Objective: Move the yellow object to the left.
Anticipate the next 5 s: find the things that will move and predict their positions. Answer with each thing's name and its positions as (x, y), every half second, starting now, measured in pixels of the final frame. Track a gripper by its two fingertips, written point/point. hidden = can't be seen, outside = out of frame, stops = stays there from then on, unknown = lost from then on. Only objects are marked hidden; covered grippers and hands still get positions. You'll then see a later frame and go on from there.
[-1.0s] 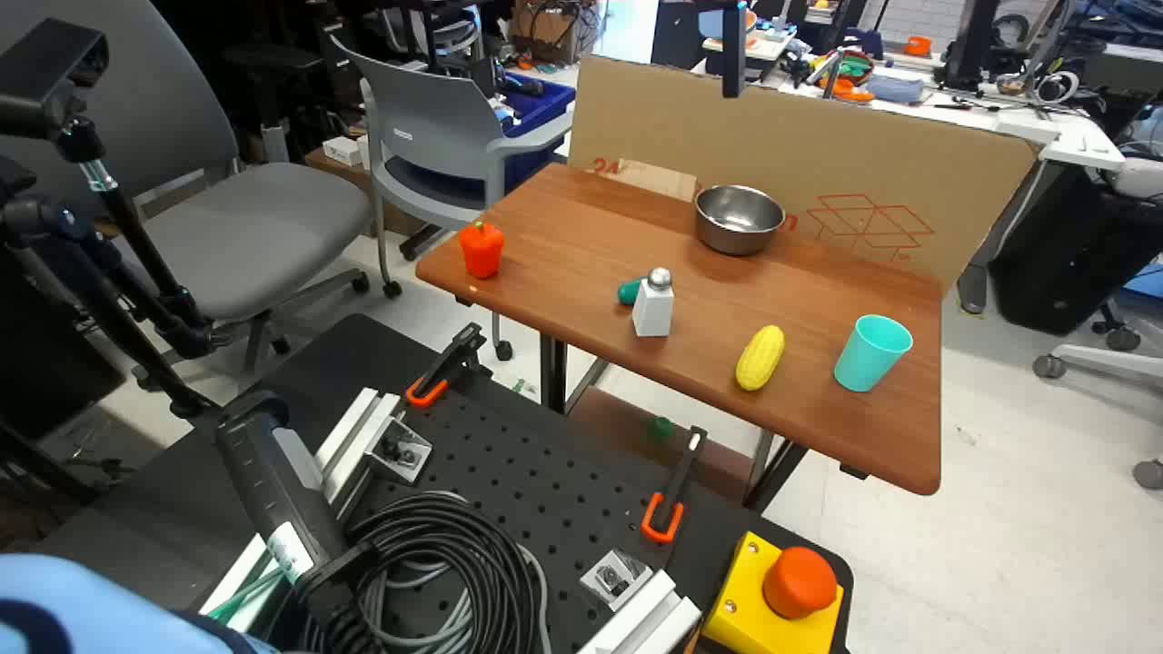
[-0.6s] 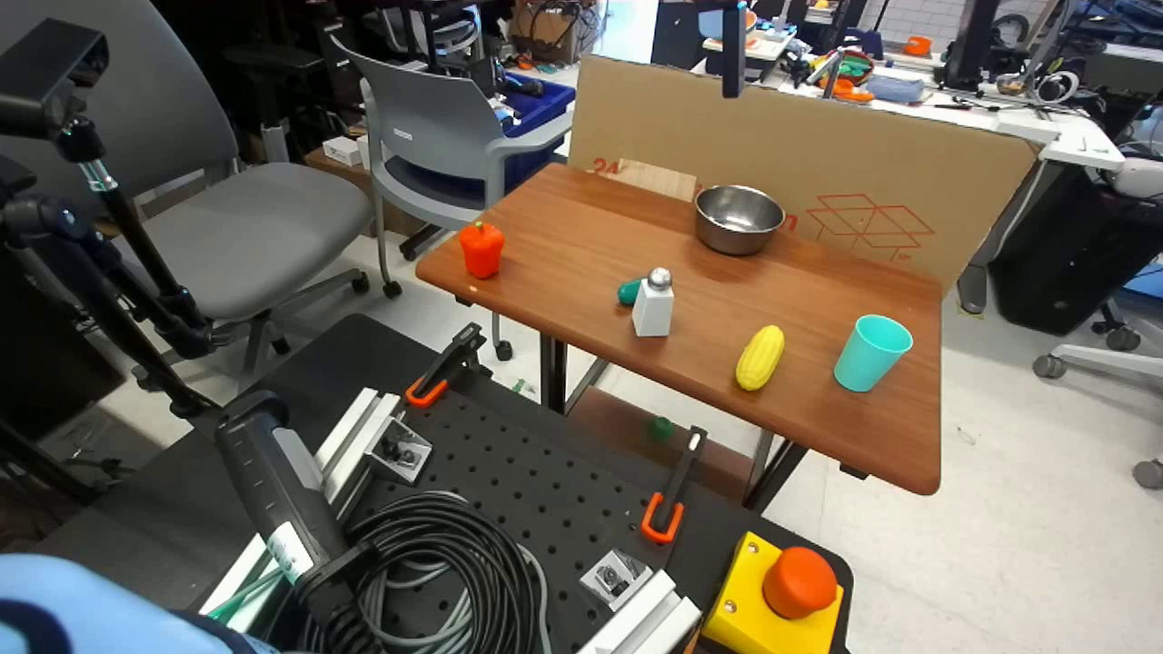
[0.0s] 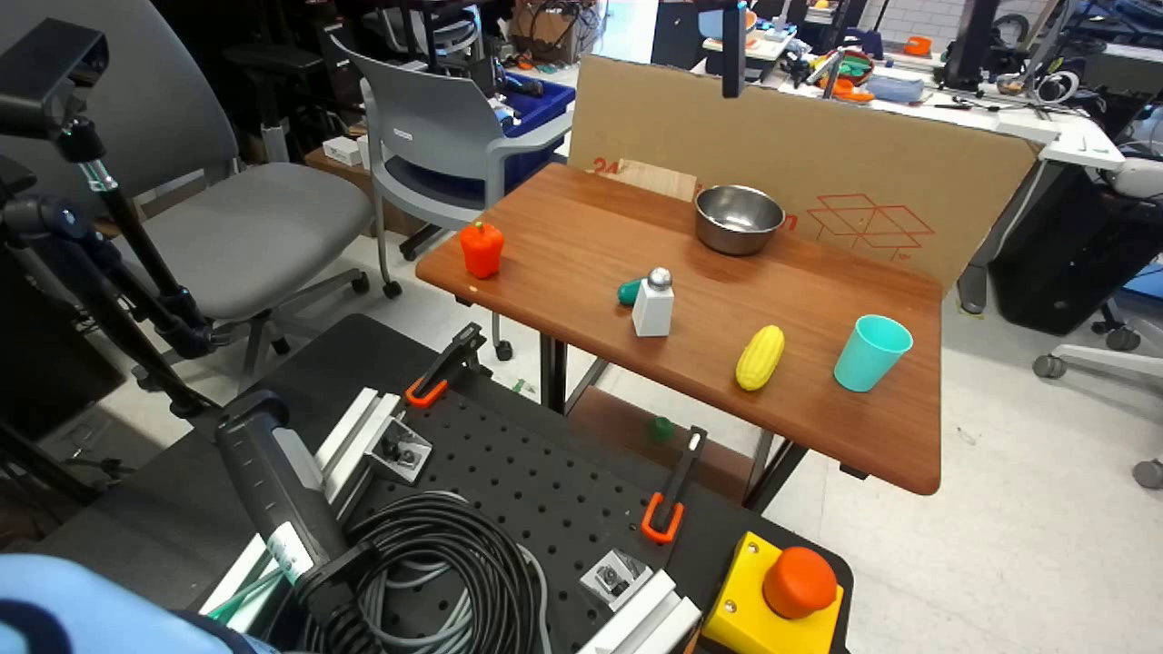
yellow toy corn: (760, 358) (760, 358) (760, 358) (760, 358) (760, 358) (762, 359) (771, 339) (735, 240) (651, 211) (580, 225) (567, 260)
gripper: (960, 74)/(749, 95) (916, 119)/(734, 120) (876, 240)/(752, 215) (847, 362)/(747, 324) (823, 396)/(738, 357) (794, 393)/(735, 364) (784, 366)/(755, 353) (755, 263)/(728, 255) (646, 198)/(622, 192) (589, 245)/(566, 239) (582, 277)/(554, 270)

